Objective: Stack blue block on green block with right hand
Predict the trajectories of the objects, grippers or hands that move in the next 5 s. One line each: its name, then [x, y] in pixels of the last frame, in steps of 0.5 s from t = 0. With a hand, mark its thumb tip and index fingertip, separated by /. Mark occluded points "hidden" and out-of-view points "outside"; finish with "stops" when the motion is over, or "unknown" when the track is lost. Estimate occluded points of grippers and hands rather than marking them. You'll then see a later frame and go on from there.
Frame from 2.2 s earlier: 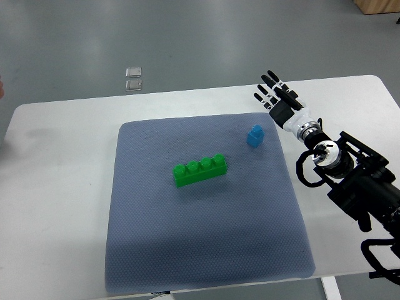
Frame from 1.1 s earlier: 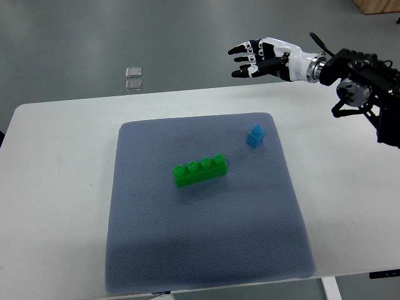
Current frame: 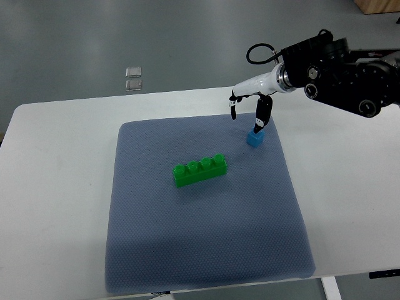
small blue block: [255, 136] [255, 136] [255, 136] [255, 136] [255, 136] [253, 135] [247, 126] [227, 110] [197, 117] [192, 138] [200, 149]
right robot hand: [256, 132]/[234, 119] [259, 143]/[238, 130] [260, 145]/[242, 132] [259, 145]/[242, 134] [259, 144]/[244, 135] [256, 141]/[242, 135] [247, 132]/[236, 127] [227, 116]/[215, 112] [195, 123]/[183, 117] [188, 143]/[178, 137] [196, 154]/[187, 147]

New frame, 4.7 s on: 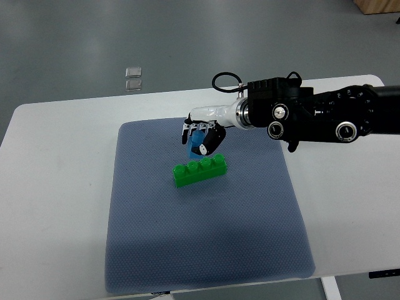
small blue block: [197, 145] [202, 152] [204, 151] [205, 151] [205, 151] [209, 153] [210, 152] [208, 151] [206, 155] [204, 158] [204, 158]
right robot hand: [193, 150]/[184, 143] [199, 157]/[190, 150] [200, 158]/[192, 151] [202, 159]/[193, 152] [201, 158]/[192, 151] [206, 160]/[197, 153] [206, 159]/[197, 151] [204, 158]/[196, 150] [202, 163]/[194, 155] stops

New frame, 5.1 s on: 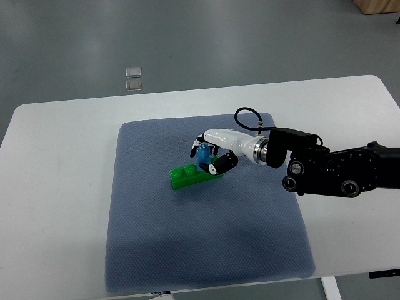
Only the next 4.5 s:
right robot hand: [201, 165]/[192, 156] [199, 164]/[191, 154] [200, 165]/[192, 156] [201, 167]/[193, 156] [202, 168]/[193, 158] [205, 171]/[195, 157] [208, 159]/[196, 137] [208, 125]/[199, 99] [248, 91]/[229, 71] [276, 72]/[249, 56]

